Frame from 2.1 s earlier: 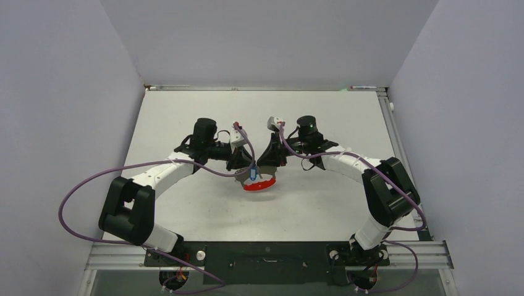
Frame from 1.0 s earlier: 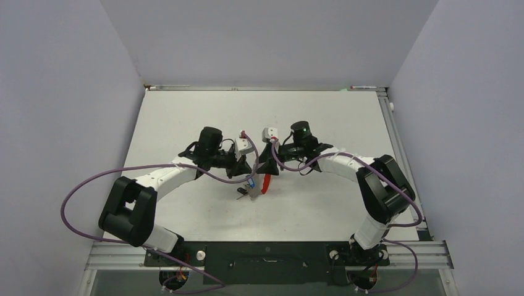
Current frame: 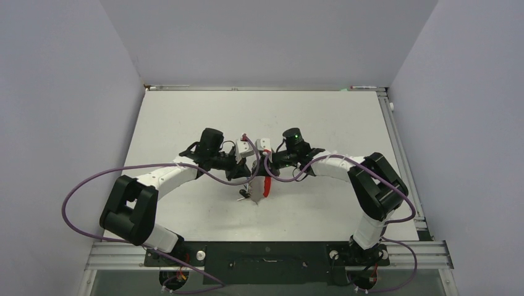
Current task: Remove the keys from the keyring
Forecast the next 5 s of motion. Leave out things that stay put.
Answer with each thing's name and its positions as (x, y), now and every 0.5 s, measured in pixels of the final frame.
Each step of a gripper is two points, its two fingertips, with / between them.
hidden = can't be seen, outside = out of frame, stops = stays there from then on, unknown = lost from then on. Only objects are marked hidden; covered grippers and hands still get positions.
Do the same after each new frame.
robot's left gripper: (251, 174)/(251, 174) (250, 166)/(251, 168) (242, 161)/(245, 165) (240, 165)/(244, 168) (247, 171)/(249, 172) (247, 171)/(247, 171) (251, 173)/(251, 173) (252, 176)/(252, 176) (252, 180)/(252, 180) stops

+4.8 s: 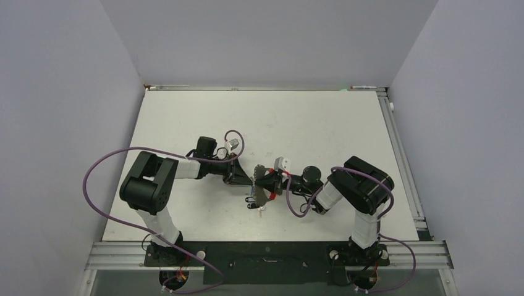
robot's left gripper: (252, 182)/(252, 182) (243, 171)/(246, 169) (239, 160)/(240, 163) (247, 167)/(247, 172) (250, 170)/(250, 172) (249, 173)/(249, 175) stops
robot's right gripper: (255, 180)/(255, 180) (256, 178)/(256, 177) (253, 178)/(253, 178) (250, 175)/(250, 175) (250, 175)/(250, 175) (252, 173)/(252, 173) (252, 173)/(252, 173) (252, 172)/(252, 172) (253, 172)/(253, 171) (254, 178)/(255, 170) (251, 175)/(251, 168)

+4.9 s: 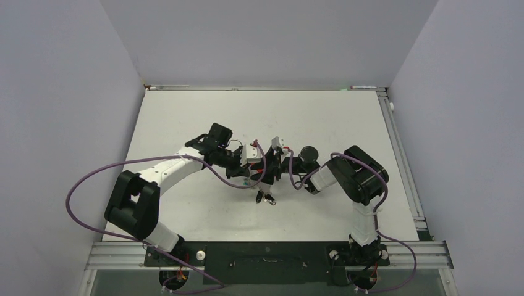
robot's left gripper: (249, 175)/(249, 175) (249, 175)/(249, 175) (249, 176)/(249, 176) (248, 166)/(249, 171) (241, 158)/(244, 164) (240, 157)/(244, 163) (239, 165)/(244, 170) (247, 163)/(250, 167) (251, 167)/(253, 169) stops
robot's right gripper: (251, 175)/(251, 167) (251, 177)/(251, 172) (250, 176)/(250, 176) (251, 172)/(251, 172) (252, 168)/(252, 168) (254, 166)/(254, 165) (255, 166)/(255, 165) stops

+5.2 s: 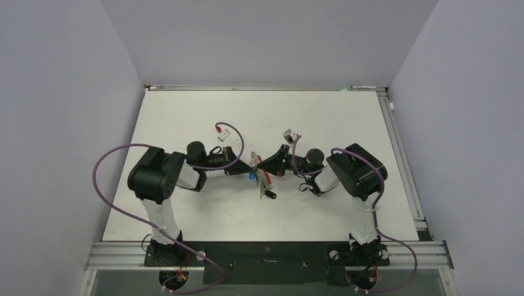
key with blue tag: (251, 175) (253, 176) (256, 180) (254, 183) (240, 179) (217, 176) (193, 172) (185, 171) stops
robot's left gripper: (253, 169)/(253, 169) (252, 169)/(252, 169) (257, 174)/(257, 174) (257, 177)/(257, 177) (246, 175)/(246, 175) (214, 153)/(214, 153) (187, 164)/(187, 164) (178, 164)/(187, 165) (206, 144)/(219, 152) (231, 147)/(243, 151) (253, 161)/(259, 160)

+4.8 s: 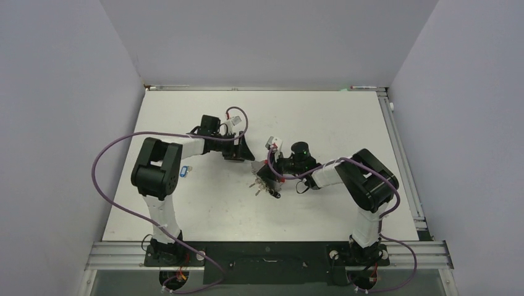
metal keyring holder with red handle: (268, 174) (266, 177) (267, 181) (268, 172) (267, 171) (265, 177) (265, 186) (266, 176) (264, 169) stops
robot's left gripper: (245, 159)/(254, 158) (258, 167)/(260, 165) (260, 166)/(260, 166) (258, 158)/(258, 158) (256, 156)/(257, 156) (223, 138)/(230, 136) (211, 143)/(220, 142) (207, 144)/(218, 143) (198, 142)/(212, 143) (179, 132)/(197, 133) (145, 110)/(167, 111)
robot's right gripper: (258, 172)/(258, 172) (258, 176)/(258, 175) (260, 170)/(263, 163) (268, 163)/(275, 155) (268, 164)/(270, 161) (264, 168)/(265, 164) (265, 187)/(265, 182) (266, 172)/(266, 169) (264, 163)/(264, 159) (269, 160)/(271, 145) (308, 119)/(321, 108)

